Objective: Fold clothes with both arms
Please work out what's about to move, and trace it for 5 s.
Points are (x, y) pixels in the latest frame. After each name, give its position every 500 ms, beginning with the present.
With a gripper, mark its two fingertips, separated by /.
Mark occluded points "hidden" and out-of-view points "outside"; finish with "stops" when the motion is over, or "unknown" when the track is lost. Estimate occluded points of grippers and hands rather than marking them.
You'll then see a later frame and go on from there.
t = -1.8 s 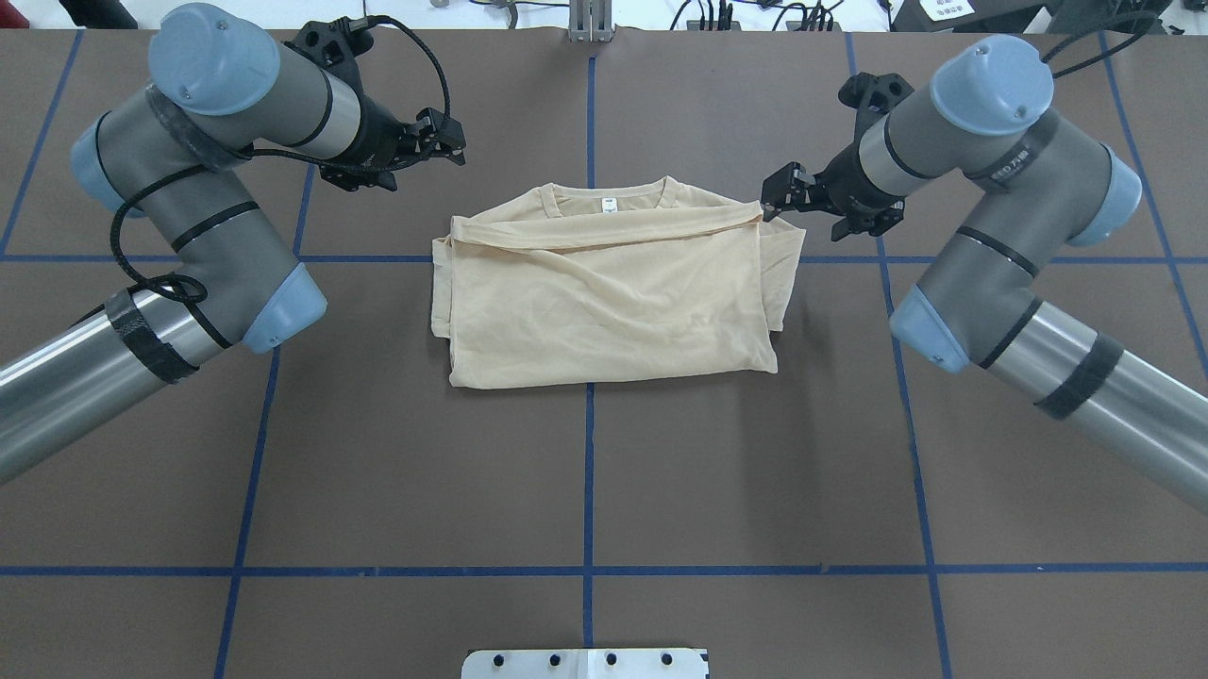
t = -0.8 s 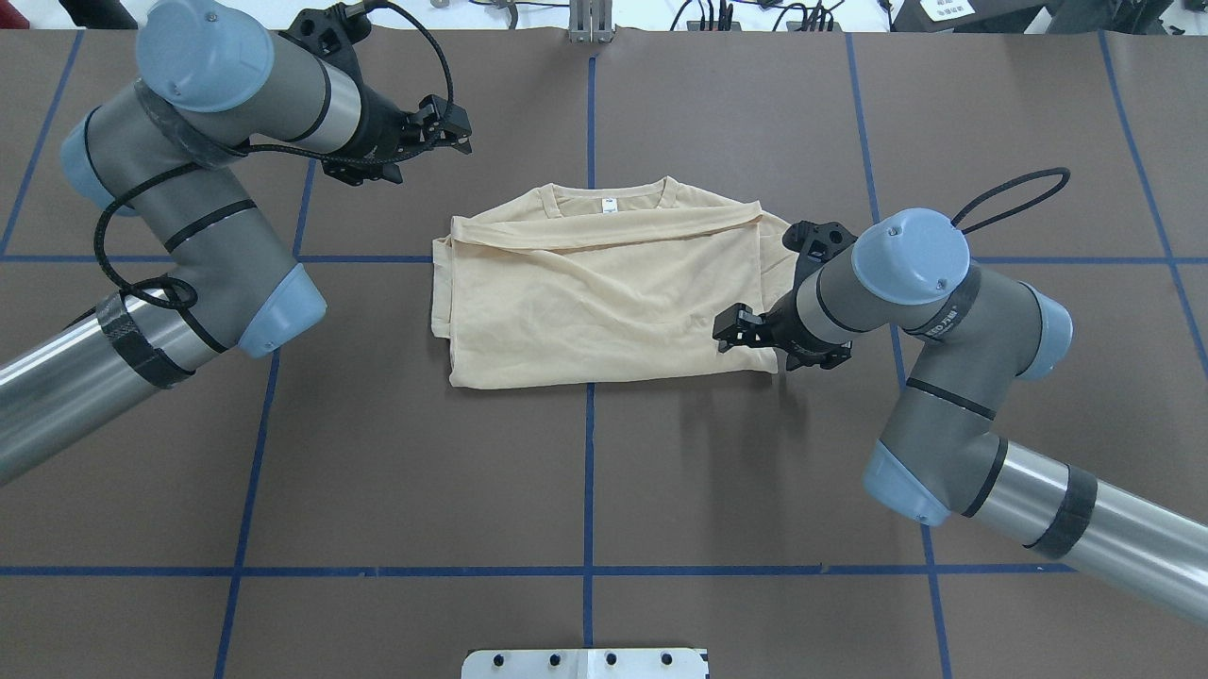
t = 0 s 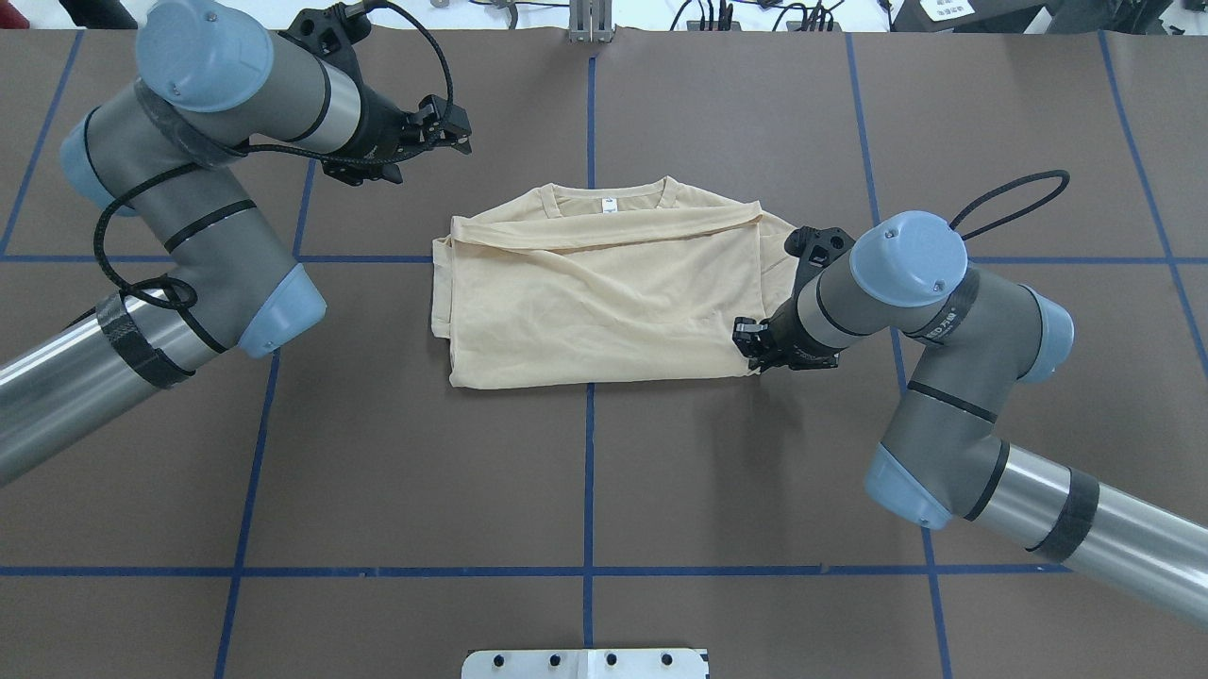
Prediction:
cream T-shirt: (611, 292) (620, 301) (635, 355) (659, 428) (679, 463) (694, 482) stops
robot's left gripper: (402, 174)/(464, 148) (402, 174)/(465, 147) (396, 176)/(459, 150) (388, 179)/(450, 154) (387, 182)/(450, 156) (403, 209)/(467, 186) (448, 344)/(512, 325) (487, 446)/(551, 422) (482, 474)/(546, 449) (488, 493)/(548, 471) (512, 489)/(537, 481)
robot's right gripper: (752, 363)/(759, 364) (762, 382)/(763, 382) (745, 494)/(747, 494) (739, 591)/(741, 591) (791, 640)/(794, 640) (783, 616)/(822, 623) (752, 465)/(830, 489) (735, 363)/(810, 392) (734, 347)/(808, 375) stops

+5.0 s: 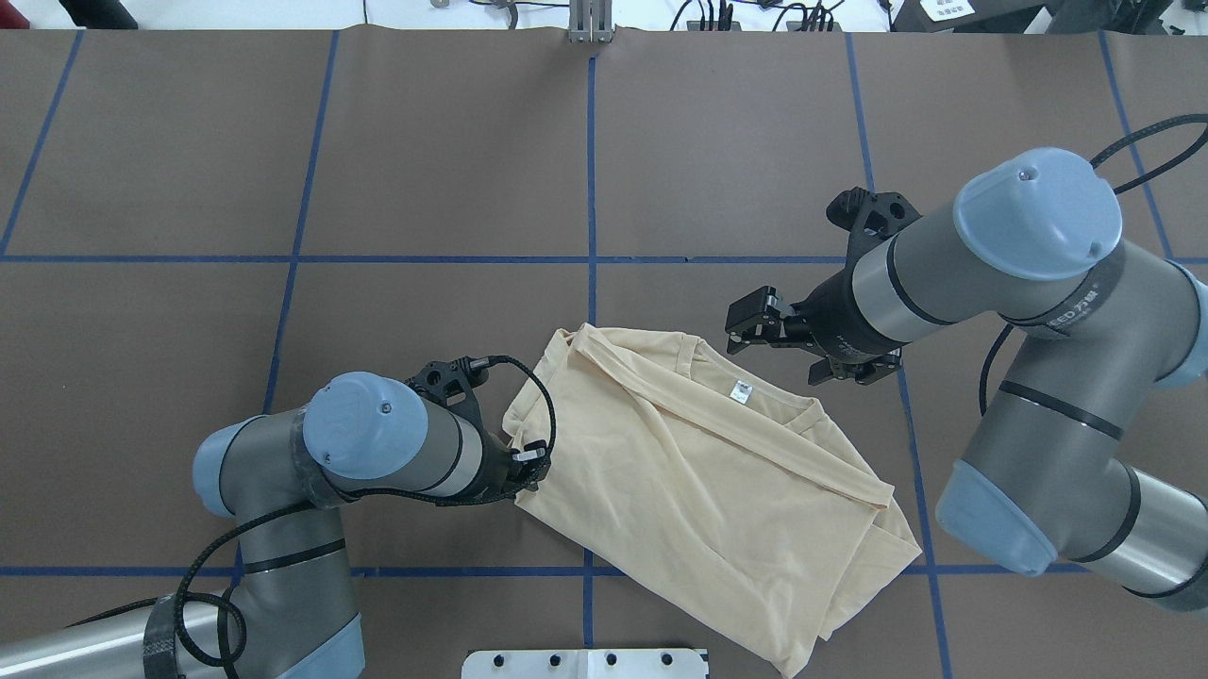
cream T-shirt: (697, 485) (701, 482) (705, 477) (690, 454) (650, 412) (621, 372) (610, 359) stops
robot's left gripper: (513, 489)/(536, 481) (523, 474)/(524, 473) (526, 421)/(527, 420) (533, 355)/(534, 354) (529, 276)/(530, 276) (534, 225)/(536, 224) (530, 206)/(531, 206) (517, 192)/(537, 181) (450, 207)/(506, 182) (399, 220)/(461, 200) (388, 221)/(453, 201)
robot's right gripper: (733, 347)/(807, 375) (735, 347)/(808, 375) (734, 345)/(808, 373) (734, 344)/(808, 373) (734, 342)/(808, 370) (735, 338)/(809, 367) (736, 339)/(810, 367) (728, 338)/(802, 361) (679, 369)/(753, 372) (650, 398)/(721, 386) (650, 424)/(717, 406)

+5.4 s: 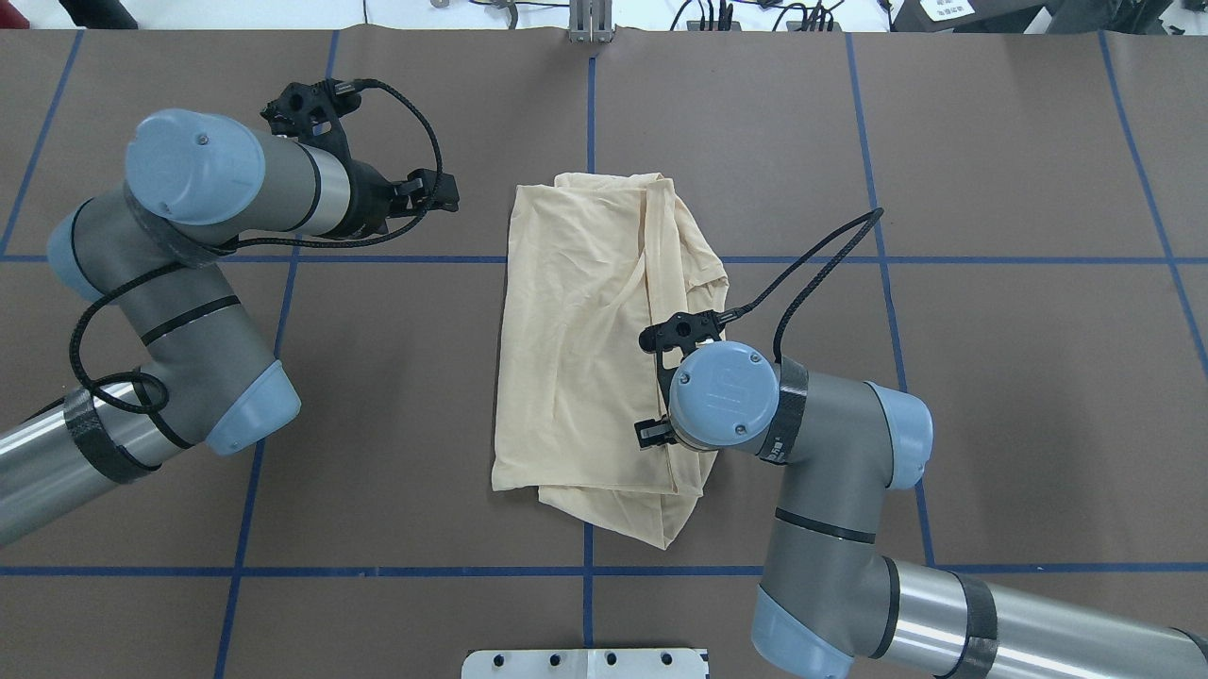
robot's right gripper: (663, 435)/(725, 417) (679, 439)/(730, 424) (715, 444)/(764, 427) (743, 442)/(792, 425) (702, 435)/(752, 416) (670, 453)/(718, 432) (665, 468)/(712, 446) (668, 472)/(715, 450) (675, 474)/(721, 453) (689, 461)/(735, 440) (711, 454)/(758, 435)

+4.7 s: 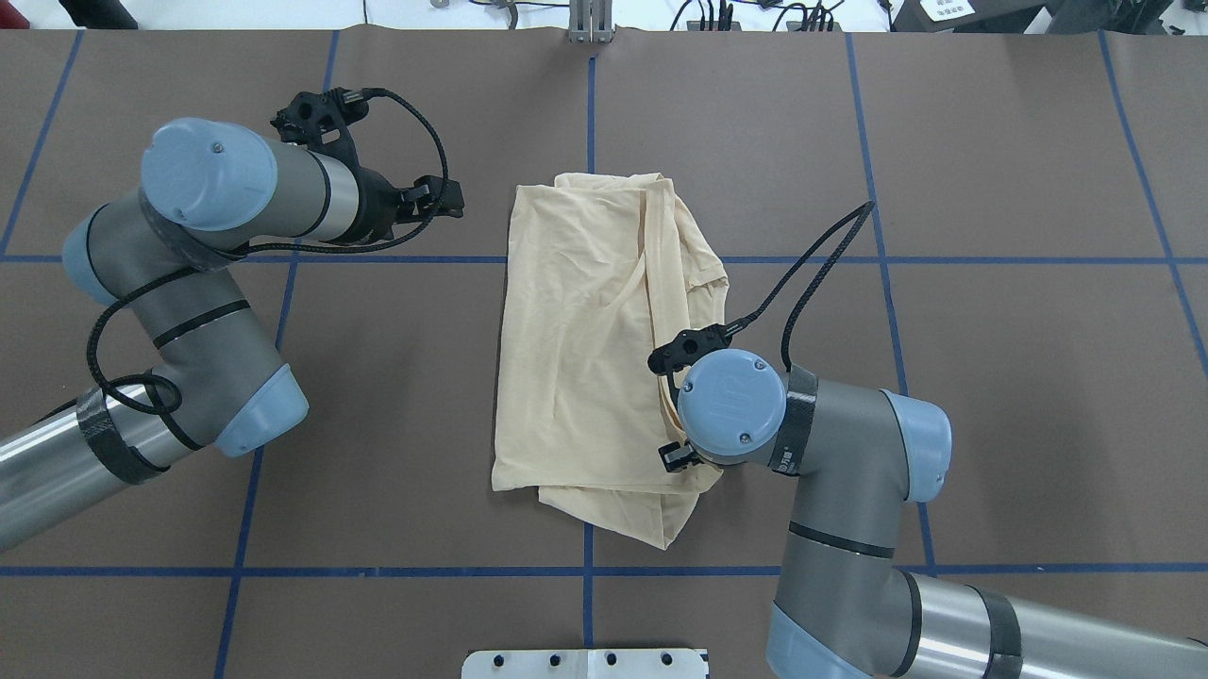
robot's right gripper: (699, 455)/(745, 435) (723, 450)/(769, 431) (685, 422)/(733, 403) (664, 384)/(705, 369) (667, 380)/(708, 365) (666, 386)/(706, 371) (669, 391)/(694, 381) (679, 389)/(681, 388) (687, 391)/(688, 390) (724, 400)/(725, 400) (716, 388)/(741, 380)

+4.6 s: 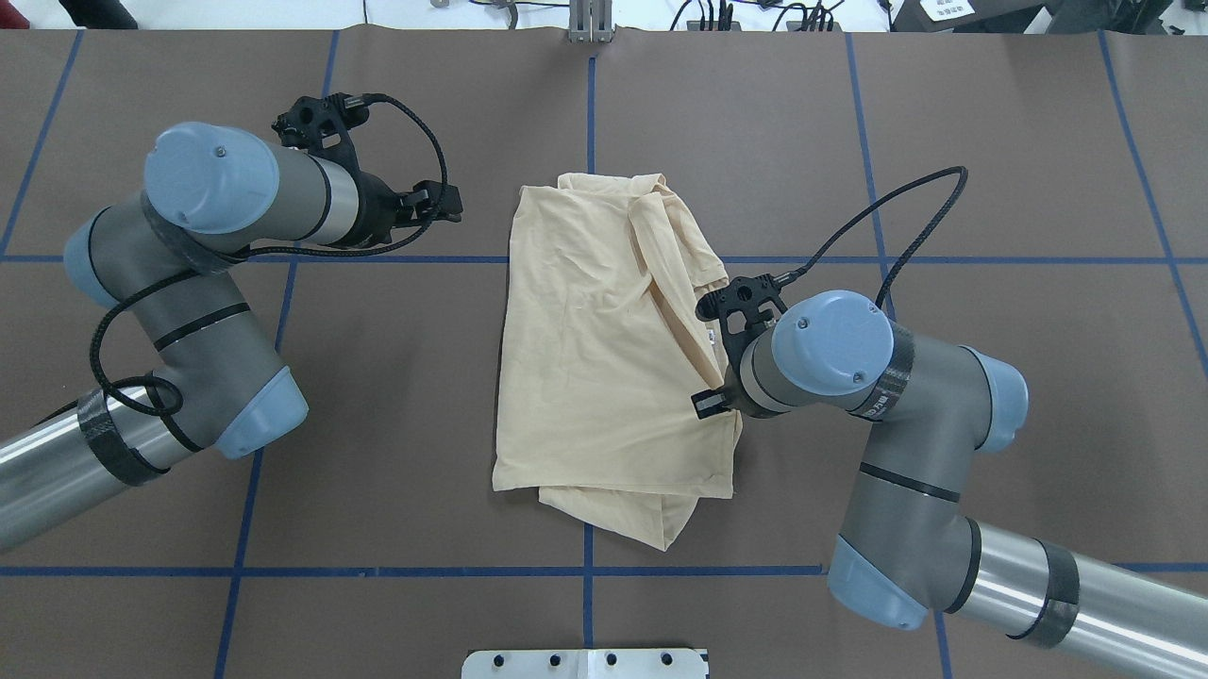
robot's right gripper: (726, 400)/(728, 399) (707, 377)/(739, 367) (640, 299)/(706, 282) (625, 256)/(687, 238) (646, 270)/(706, 253) (647, 273)/(708, 256) (643, 267)/(703, 250) (656, 256)/(716, 239) (701, 237)/(760, 218) (693, 215)/(753, 195) (662, 248)/(722, 228)

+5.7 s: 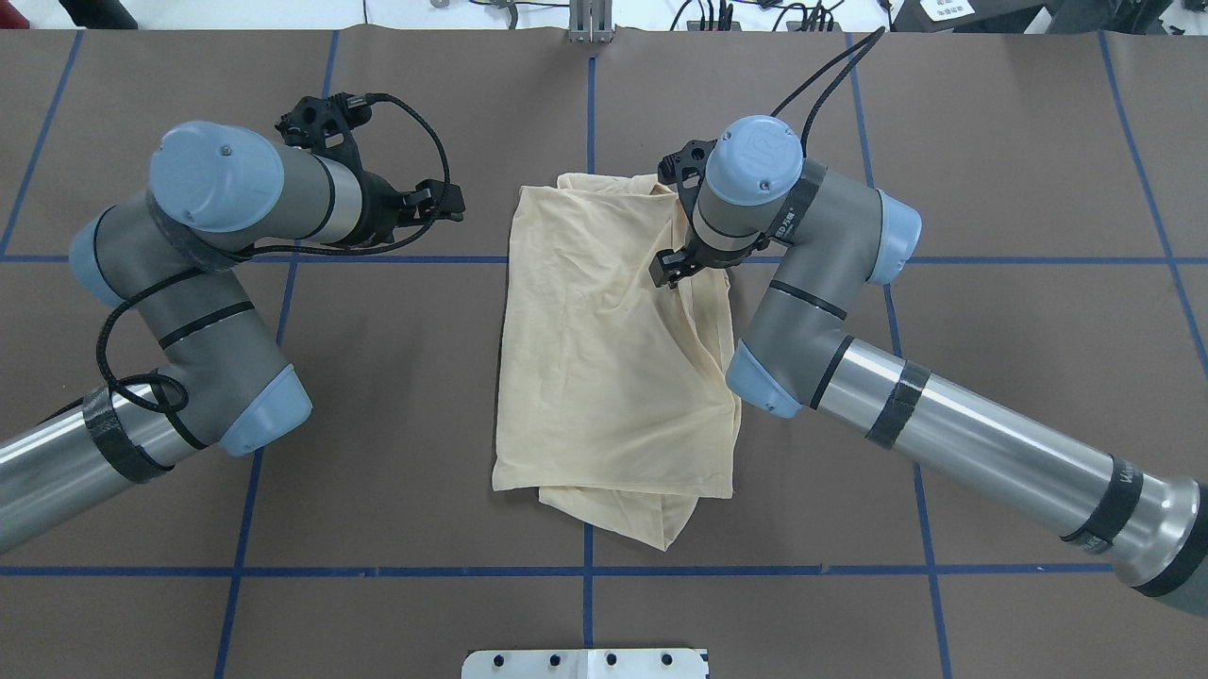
robot's right gripper: (673, 282)/(732, 261) (701, 268)/(760, 247) (719, 256)/(778, 235) (702, 243)/(761, 223) (713, 249)/(772, 229) (698, 230)/(758, 212) (675, 217)/(725, 209) (676, 224)/(706, 219) (689, 230)/(713, 226) (704, 228)/(704, 228) (724, 208)/(724, 208)

